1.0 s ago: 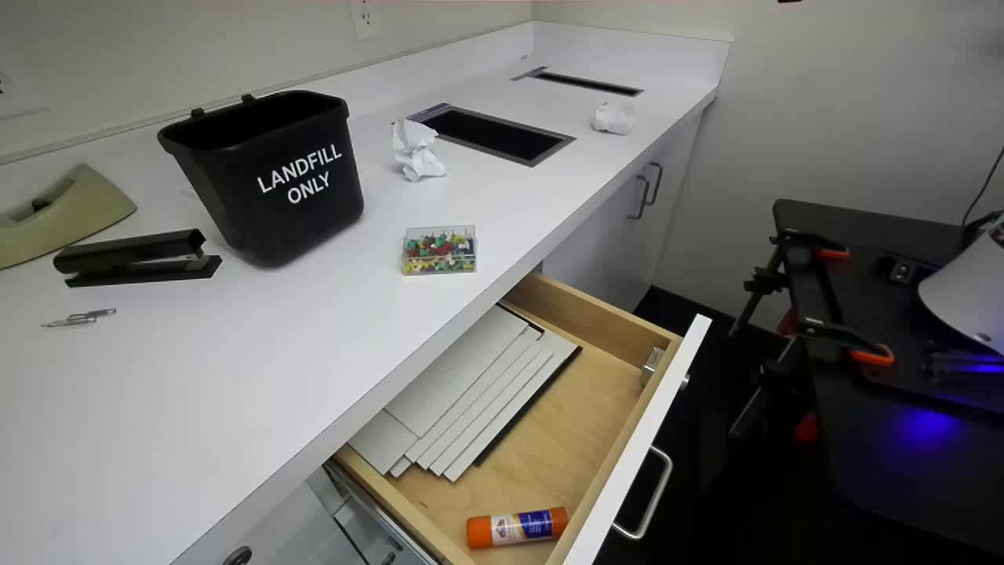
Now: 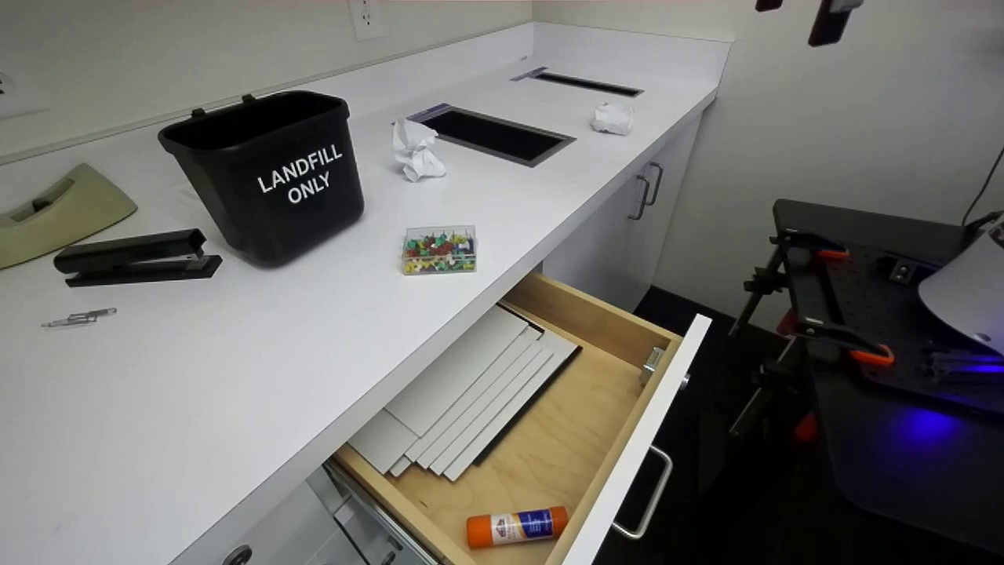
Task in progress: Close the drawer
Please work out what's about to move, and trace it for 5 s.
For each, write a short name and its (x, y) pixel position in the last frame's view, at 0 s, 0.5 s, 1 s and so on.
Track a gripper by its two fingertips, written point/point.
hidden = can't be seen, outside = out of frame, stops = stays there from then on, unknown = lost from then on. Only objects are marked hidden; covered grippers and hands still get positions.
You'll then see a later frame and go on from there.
gripper: (765, 10)/(817, 41) (778, 132)/(884, 187) (777, 152)/(890, 207) (807, 196)/(940, 251) (831, 326)/(961, 367) (812, 327)/(931, 356) (713, 343)/(790, 333) (701, 418)/(760, 387) (719, 445)/(760, 411) (718, 483)/(724, 469) (652, 469)/(653, 468)

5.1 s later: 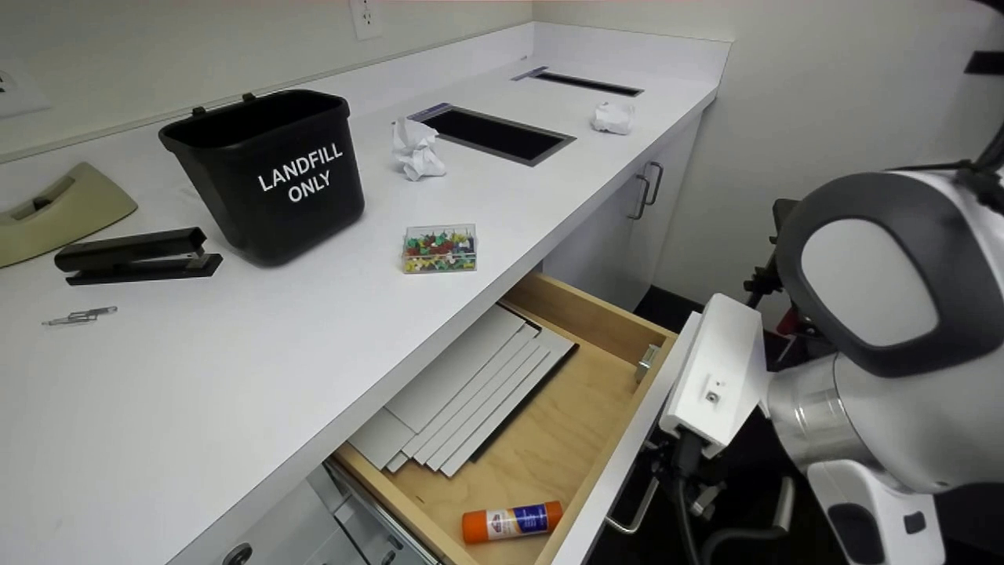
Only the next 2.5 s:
wooden drawer with white front: (525, 424) (503, 417) (472, 408) (444, 398) stops
gripper: (647, 467)/(647, 467) (609, 436)/(610, 436) (553, 380)/(553, 380) (510, 338)/(511, 338) (557, 363)/(558, 362) (606, 328)/(606, 328)

